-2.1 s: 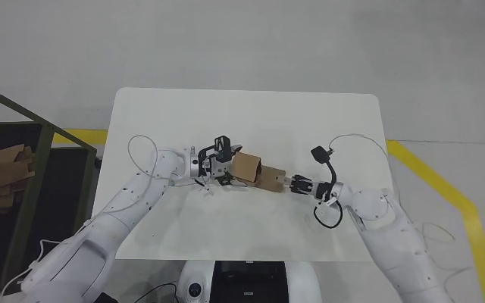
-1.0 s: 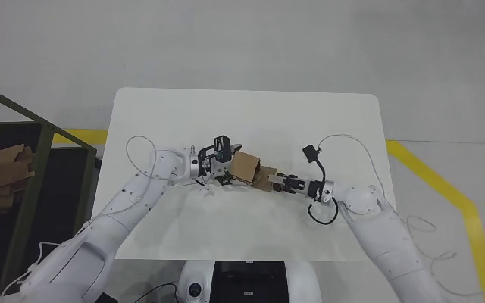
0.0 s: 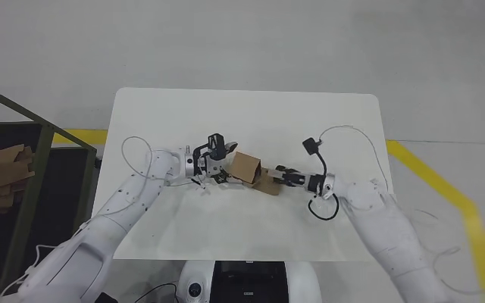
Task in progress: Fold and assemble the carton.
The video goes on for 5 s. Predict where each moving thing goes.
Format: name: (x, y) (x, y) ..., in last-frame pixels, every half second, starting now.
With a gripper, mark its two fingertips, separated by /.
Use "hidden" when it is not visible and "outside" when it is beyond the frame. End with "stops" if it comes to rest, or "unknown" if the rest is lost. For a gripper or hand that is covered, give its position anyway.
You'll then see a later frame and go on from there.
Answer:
brown cardboard carton: (252, 172) (252, 172) (252, 172) (251, 171) (249, 169) (246, 169) (242, 168) (240, 167) (238, 166) stops
robot's right gripper: (267, 172)/(273, 173) (273, 185)/(286, 185) (271, 185)/(281, 186) (274, 184)/(274, 184) (270, 179)/(271, 179) (257, 177)/(266, 179) (252, 176)/(257, 178) (248, 177)/(255, 180) (246, 173)/(253, 175) (251, 170)/(255, 173) (251, 168)/(252, 171)

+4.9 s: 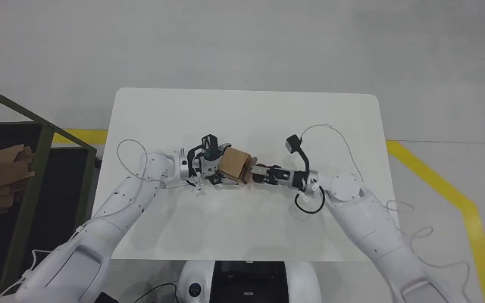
robot's right gripper: (251, 168)/(253, 172) (250, 170)/(251, 171) (249, 171)/(251, 173) (245, 171)/(248, 173) (244, 169)/(247, 170) (241, 168)/(245, 169) (244, 168)/(248, 170) (247, 172)/(249, 173) (243, 170)/(245, 170) (244, 171)/(246, 171) (238, 171)/(240, 172)

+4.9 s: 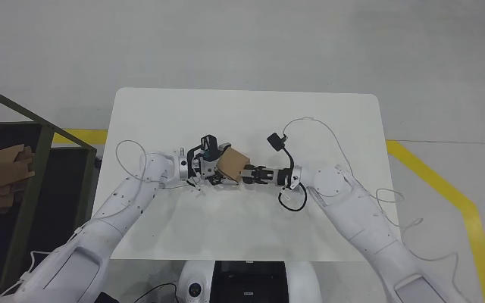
brown cardboard carton: (233, 164) (232, 164) (231, 164) (231, 164) (231, 164) (231, 164) (231, 164) (231, 164) (229, 165) (225, 164) (228, 153)
robot's left gripper: (231, 146)/(237, 186) (229, 145)/(236, 184) (220, 145)/(228, 184) (190, 138)/(203, 174) (166, 110)/(189, 145) (169, 106)/(192, 141) (174, 120)/(195, 153) (167, 122)/(189, 156) stops
robot's right gripper: (239, 172)/(241, 173) (239, 171)/(243, 172) (258, 161)/(267, 160) (283, 153)/(298, 142) (322, 131)/(351, 117) (308, 140)/(337, 119) (254, 179)/(274, 141) (230, 185)/(246, 147) (227, 188)/(244, 152) (228, 182)/(240, 158) (226, 173)/(239, 147)

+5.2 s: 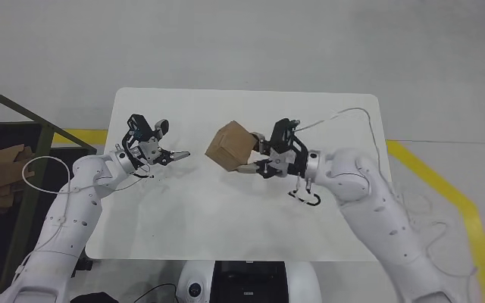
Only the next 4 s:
brown cardboard carton: (231, 146) (276, 132) (266, 134) (246, 157) (245, 164) stops
robot's right gripper: (237, 169)/(247, 141) (288, 164)/(288, 128) (277, 162)/(281, 130) (249, 176)/(261, 153) (243, 183)/(260, 161) (239, 188)/(262, 157) (269, 167)/(294, 135) (319, 138)/(352, 120) (327, 134)/(360, 118)

